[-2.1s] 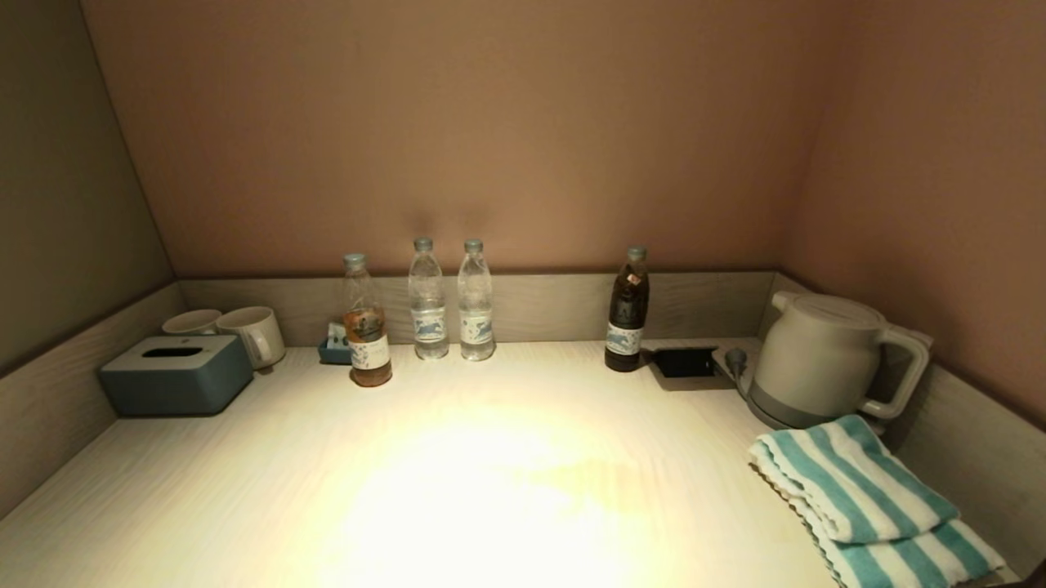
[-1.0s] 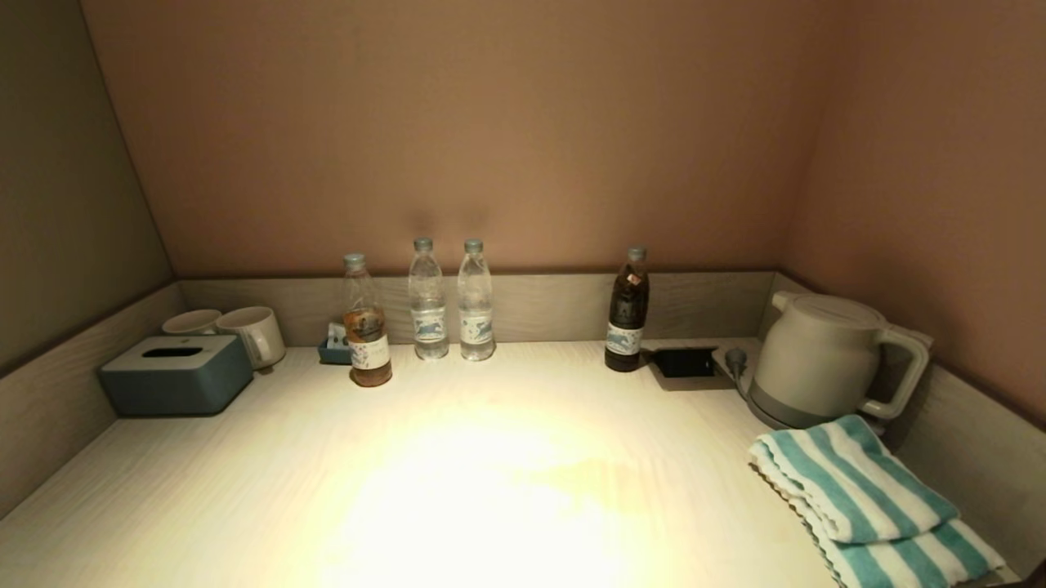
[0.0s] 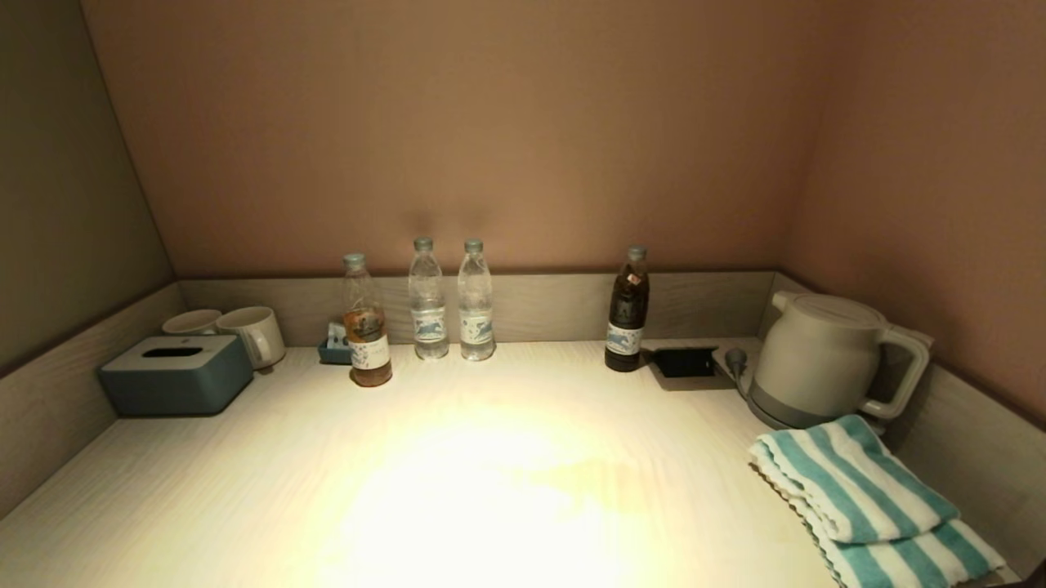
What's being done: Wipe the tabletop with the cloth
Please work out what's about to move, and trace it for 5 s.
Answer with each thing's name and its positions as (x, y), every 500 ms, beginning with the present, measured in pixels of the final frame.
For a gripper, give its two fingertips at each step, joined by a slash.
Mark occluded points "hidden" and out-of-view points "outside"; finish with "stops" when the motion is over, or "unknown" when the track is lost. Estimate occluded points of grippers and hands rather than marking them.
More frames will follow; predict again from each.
robot's right gripper: outside outside outside (849, 353)/(849, 353) (818, 422)/(819, 422) (828, 451)/(829, 451) (801, 446)/(853, 464) (784, 440)/(858, 473) (774, 439)/(856, 481) (778, 441)/(866, 496) (772, 451)/(860, 502)

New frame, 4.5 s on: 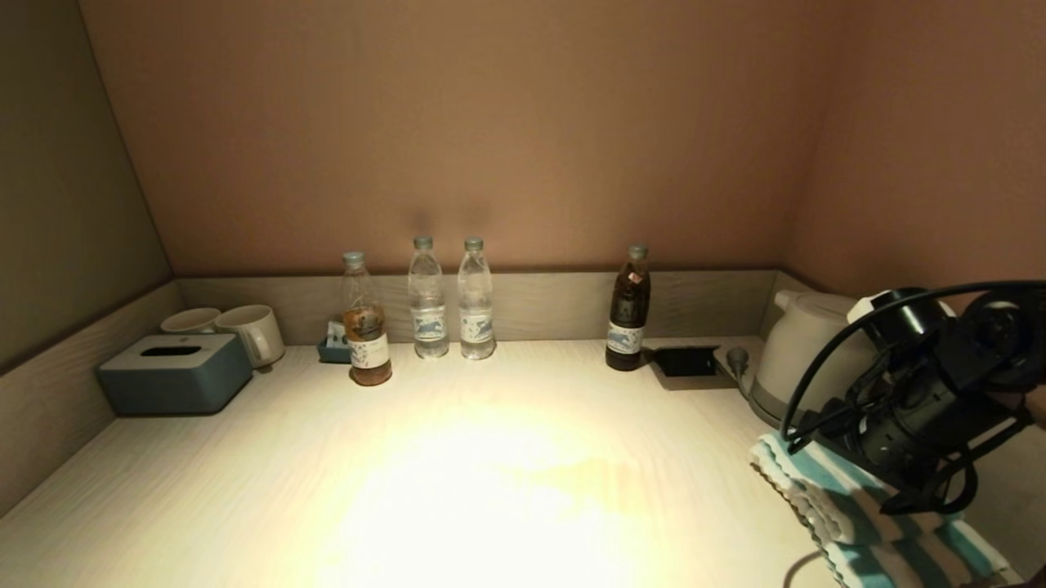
teal and white striped cloth: (871, 503) (873, 504) (874, 505) (872, 502) (863, 493) (838, 478) (814, 463) (802, 446) (762, 421) (748, 425) (726, 407)
robot's right gripper: (777, 440)/(865, 494) (772, 449)/(860, 500) (771, 470)/(859, 516) (760, 474)/(844, 518) (772, 474)/(816, 499) (773, 461)/(781, 466) (770, 424)/(778, 428) (762, 407)/(771, 411) (730, 401)/(738, 405) (721, 410)/(729, 414) (707, 392)/(715, 396)

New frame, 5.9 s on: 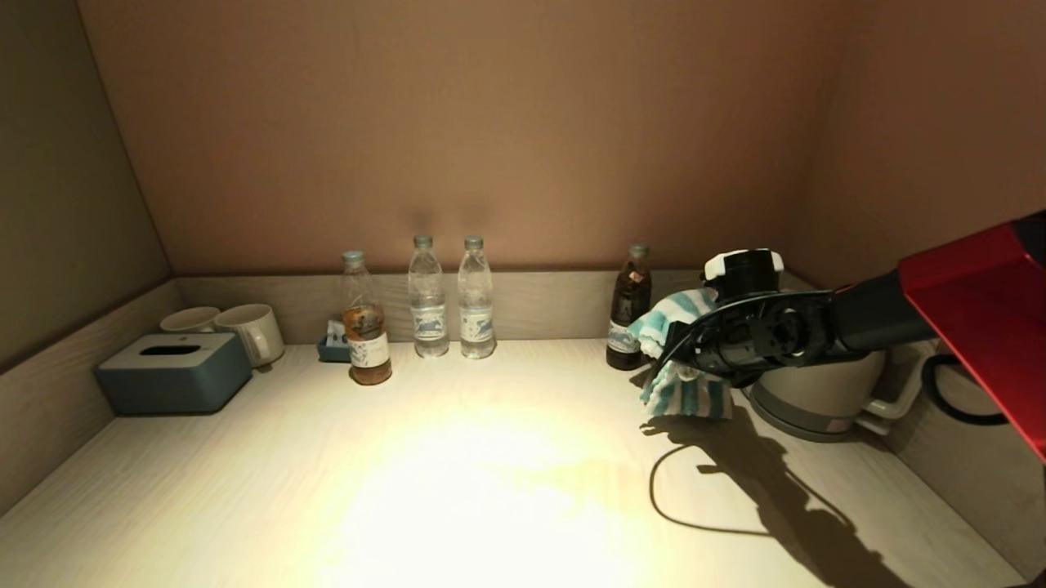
teal and white striped cloth: (682, 356) (667, 366) (649, 375) (619, 379) (576, 384) (530, 399) (485, 424) (443, 456) (423, 464) (402, 472) (391, 477)
robot's right gripper: (663, 346)/(669, 348) (645, 354)/(651, 355) (613, 387)/(619, 388) (594, 403)/(600, 403) (557, 420)/(563, 420) (509, 423)/(515, 422) (475, 432)/(482, 430) (431, 477)/(439, 473) (398, 479)/(406, 474) (382, 491)/(390, 486) (386, 509)/(393, 503)

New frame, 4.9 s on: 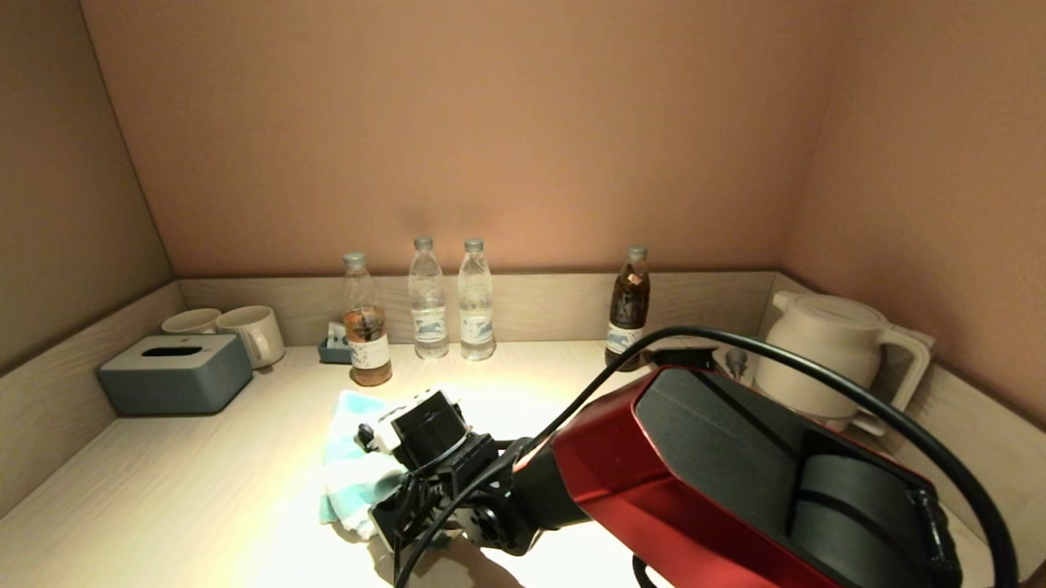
teal and white striped cloth: (384, 479) (439, 468) (493, 458) (549, 443) (601, 428) (650, 428) (697, 438) (722, 459) (713, 467) (664, 466) (593, 461)
robot's right gripper: (383, 509)/(390, 503) (443, 503)/(449, 499) (489, 489)/(496, 485) (549, 458)/(556, 455) (607, 439)/(613, 437) (649, 445)/(655, 444) (710, 458)/(717, 457) (743, 487)/(750, 486) (715, 496)/(722, 494) (661, 486)/(667, 484) (584, 482)/(590, 480)

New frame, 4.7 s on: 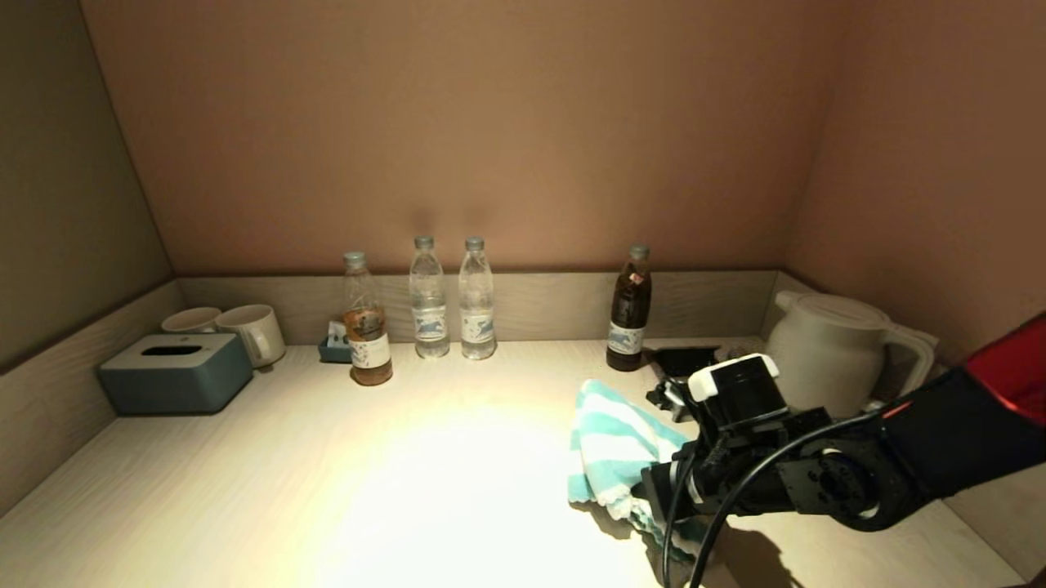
teal and white striped cloth: (633, 466) (557, 458) (514, 455) (450, 461) (404, 462) (431, 444) (503, 414) (597, 383) (651, 386) (665, 419) (588, 450)
robot's right gripper: (629, 484)/(635, 482) (550, 478)/(557, 476) (503, 477)/(509, 474) (443, 478)/(450, 474) (408, 475)/(415, 470) (439, 466)/(445, 462) (530, 420)/(536, 418) (596, 397)/(601, 396) (654, 404)/(660, 403) (665, 430)/(672, 429) (600, 462)/(608, 459)

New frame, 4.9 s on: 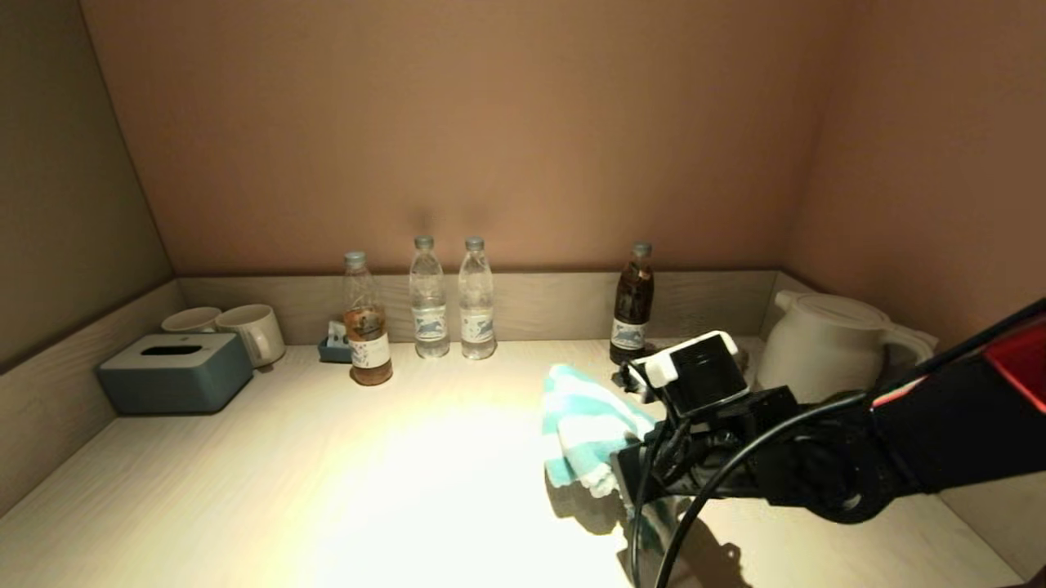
teal and white striped cloth: (605, 449) (484, 452) (415, 497) (466, 500) (573, 480) (638, 478) (679, 473) (723, 458) (786, 421) (847, 425) (894, 454)
robot's right gripper: (613, 459)/(620, 457) (493, 467)/(501, 464) (426, 507)/(435, 503) (496, 524)/(504, 521) (596, 508)/(603, 506) (657, 498)/(665, 497) (690, 492)/(698, 491) (734, 478)/(742, 478) (799, 441)/(808, 441) (856, 449)/(867, 450) (899, 481)/(911, 484)

